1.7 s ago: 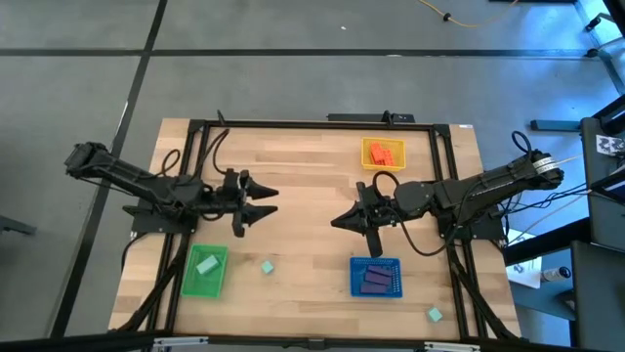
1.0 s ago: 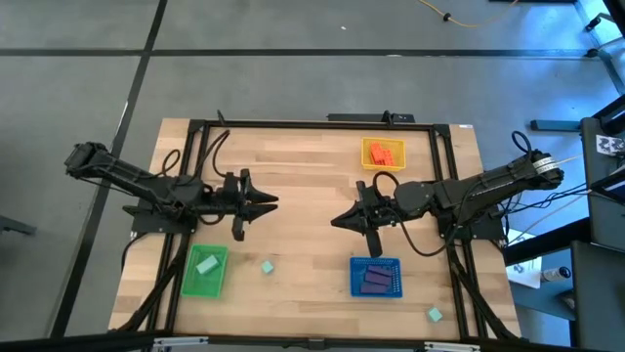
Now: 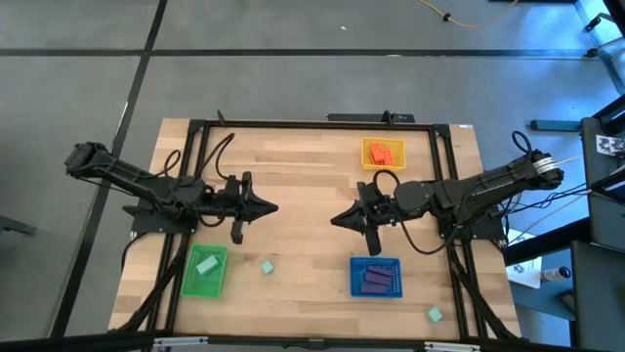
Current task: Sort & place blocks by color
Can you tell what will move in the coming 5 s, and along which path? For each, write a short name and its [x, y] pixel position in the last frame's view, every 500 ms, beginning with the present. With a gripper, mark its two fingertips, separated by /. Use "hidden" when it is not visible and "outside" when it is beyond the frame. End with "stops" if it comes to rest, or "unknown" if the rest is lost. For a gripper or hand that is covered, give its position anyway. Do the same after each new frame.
mint green cube: [435, 314] [435, 314] [435, 314] [435, 314] [435, 314] [435, 314] [435, 314] [435, 314] [429, 317] [390, 287] [321, 204]
robot's left gripper: [278, 208]/[278, 208] [279, 207]/[279, 207] [280, 203]/[280, 203] [280, 203]/[280, 203] [280, 203]/[280, 203] [280, 203]/[280, 203] [280, 203]/[280, 203] [280, 201]/[280, 201] [280, 199]/[280, 199] [280, 201]/[280, 201] [281, 189]/[281, 191]
robot's right gripper: [331, 222]/[331, 222] [346, 254]/[345, 244] [412, 298]/[420, 286] [434, 309]/[446, 299] [426, 317]/[438, 307] [424, 320]/[436, 311] [428, 319]/[436, 313] [429, 320]/[435, 313] [432, 332]/[435, 324] [373, 279]/[372, 271] [320, 210]/[319, 201]

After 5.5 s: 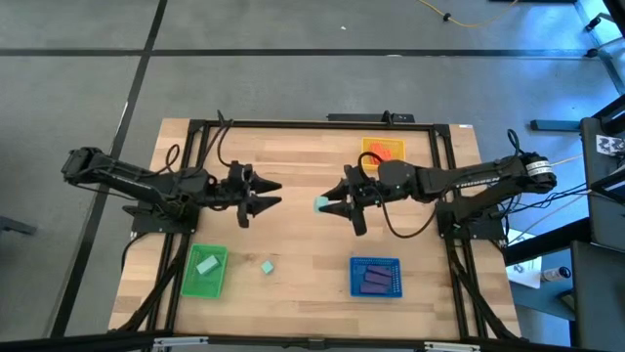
mint green cube: [321, 204] [320, 198] [320, 198] [321, 199] [321, 201] [301, 197] [277, 188] [258, 208] [240, 236] [226, 257] hidden
robot's left gripper: [282, 186]/[282, 198] [313, 194]/[314, 208] [323, 197]/[324, 211] [323, 200]/[323, 207] [322, 202]/[322, 209] [304, 197]/[304, 205] [276, 186]/[277, 194] [272, 183]/[273, 192] [267, 208]/[266, 216] [216, 265]/[215, 273] [211, 278]/[211, 287]
robot's right gripper: [320, 209]/[319, 200] [319, 204]/[318, 195] [319, 204]/[318, 195] [319, 207]/[319, 198] [322, 211]/[321, 198] [335, 199]/[336, 179] stops

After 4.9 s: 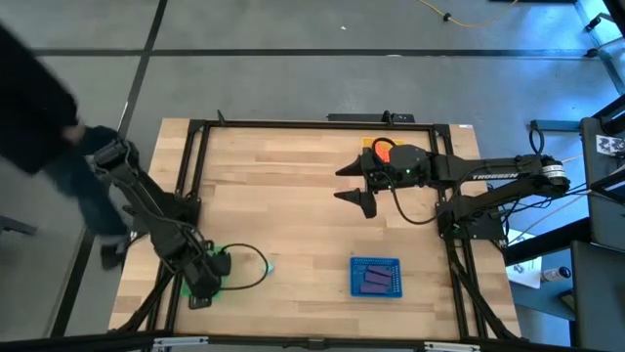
robot's left gripper: [212, 281]/[211, 289] [208, 280]/[208, 288] [205, 274]/[206, 282] [203, 270]/[204, 278] [202, 268]/[203, 280] [201, 269]/[202, 283] [251, 211]/[255, 224] [283, 189]/[283, 202] [283, 191]/[284, 204] [284, 193]/[284, 206] [278, 234]/[272, 249]

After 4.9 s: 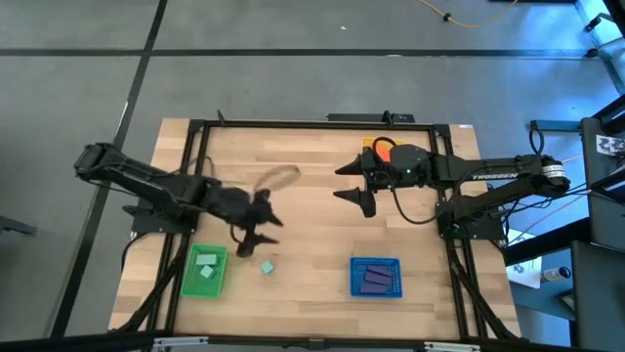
mint green cube: [267, 267] hidden hidden hidden hidden hidden [277, 236] [274, 198] [273, 186] [246, 236] hidden
robot's left gripper: [283, 225]/[280, 241] [273, 257]/[263, 269] [272, 261]/[261, 271] [272, 261]/[260, 271] [272, 263]/[262, 271] [271, 264]/[265, 270] [280, 231]/[278, 239] [274, 187]/[274, 196] [272, 183]/[272, 191] [248, 230]/[246, 237] [205, 277]/[202, 285]

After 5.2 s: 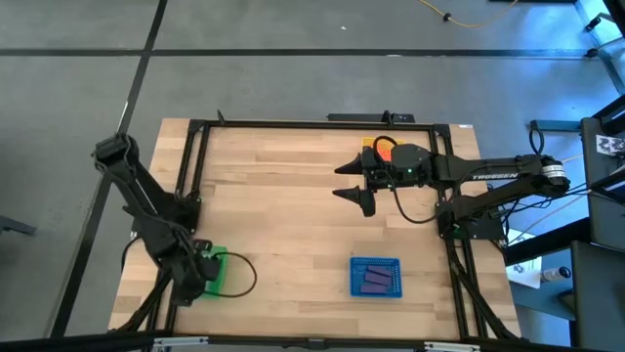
robot's left gripper: [204, 278]/[201, 286] [206, 276]/[203, 284] [208, 274]/[204, 284] [206, 275]/[200, 289] [238, 196]/[239, 213] [242, 156]/[243, 158] [262, 174]/[262, 174] [262, 176]/[262, 176] [247, 179]/[247, 179] [246, 192]/[246, 192] [248, 205]/[248, 205]
robot's right gripper: [333, 192]/[335, 172] [333, 190]/[335, 170] [333, 190]/[335, 170] [333, 190]/[335, 170] [333, 190]/[335, 170] [332, 189]/[334, 168] [333, 183]/[333, 175] [346, 179]/[346, 179] [354, 179]/[354, 179] [354, 180]/[354, 180] [361, 181]/[361, 181]

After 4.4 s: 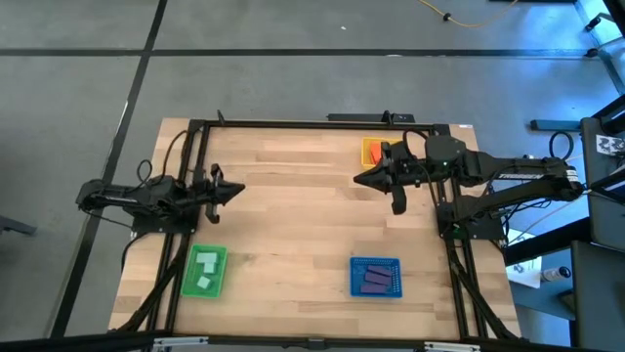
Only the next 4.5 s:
robot's left gripper: [245, 186]/[245, 186] [248, 205]/[248, 205] stops
robot's right gripper: [354, 180]/[354, 180] [356, 181]/[356, 181] [389, 190]/[389, 190] [402, 203]/[402, 203] [409, 207]/[409, 207] [398, 216]/[398, 216] stops

